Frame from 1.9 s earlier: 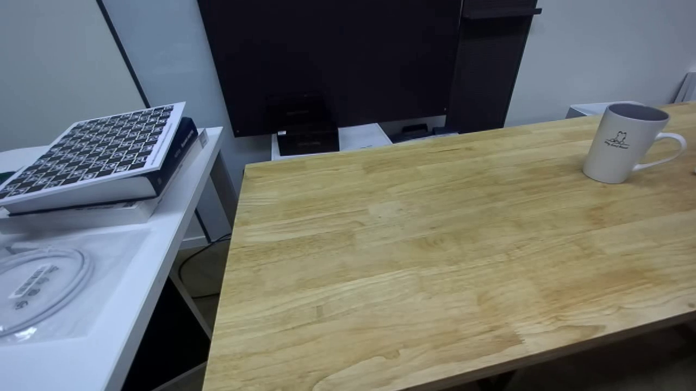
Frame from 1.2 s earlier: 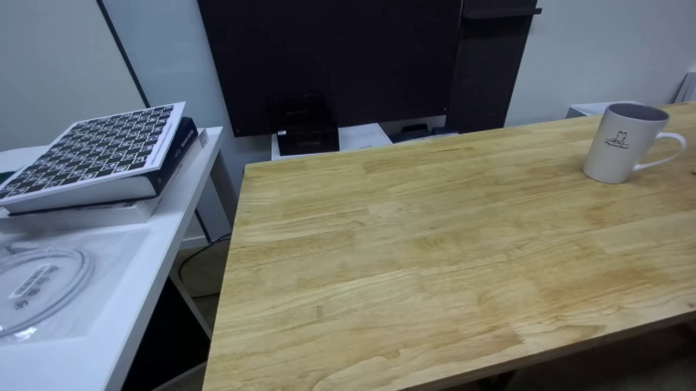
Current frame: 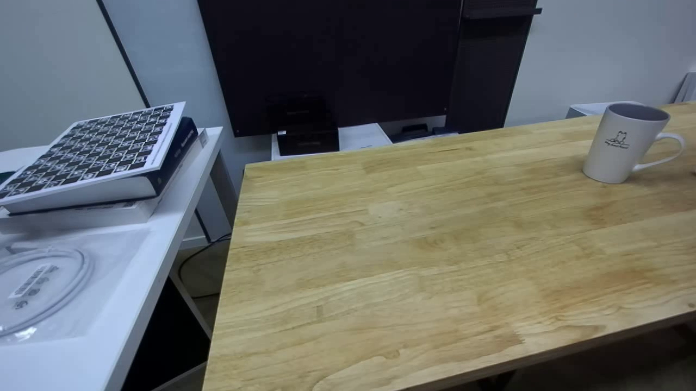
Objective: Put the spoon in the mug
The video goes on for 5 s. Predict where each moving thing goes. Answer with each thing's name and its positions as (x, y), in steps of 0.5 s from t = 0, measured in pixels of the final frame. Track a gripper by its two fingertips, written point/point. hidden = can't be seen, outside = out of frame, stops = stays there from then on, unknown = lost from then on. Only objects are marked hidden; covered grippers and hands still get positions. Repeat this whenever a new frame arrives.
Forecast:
black robot gripper: outside outside outside (680, 153)/(695, 150) (680, 162)/(695, 158) (686, 170)/(695, 166) (690, 171)/(695, 169) (692, 170)/(695, 169) (694, 169)/(695, 169) (688, 140)/(695, 138) (676, 99)/(686, 97)

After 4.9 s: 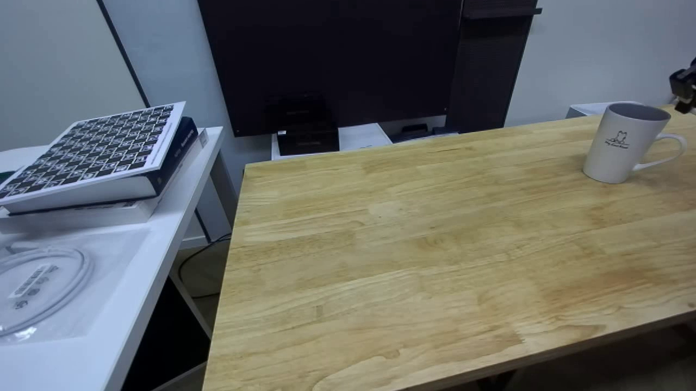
metal spoon: hidden (692, 72) (689, 45) (680, 38) (667, 39) (644, 42) (636, 47) (640, 53) (640, 60) (638, 68) (635, 76)
black robot gripper: (680, 111)/(689, 109) (666, 67)/(676, 64) (657, 31)/(667, 27) (647, 13)/(657, 9) (636, 3)/(647, 0) (623, 1)/(634, 0) (618, 4)/(630, 3) (621, 12)/(633, 9) (620, 21)/(632, 17) (617, 31)/(629, 28) (615, 41)/(626, 38)

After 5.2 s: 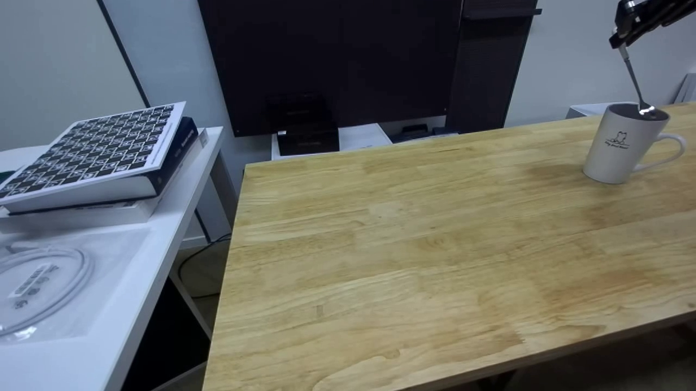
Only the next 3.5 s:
metal spoon: (634, 79) (628, 91) (623, 103) (640, 116) stops
black robot gripper: (613, 46)/(625, 42) (613, 58)/(625, 55) (612, 70)/(625, 67) (609, 83)/(646, 76) (615, 92)/(666, 81) (627, 96)/(680, 82) (637, 96)/(688, 79) (659, 89)/(695, 74)

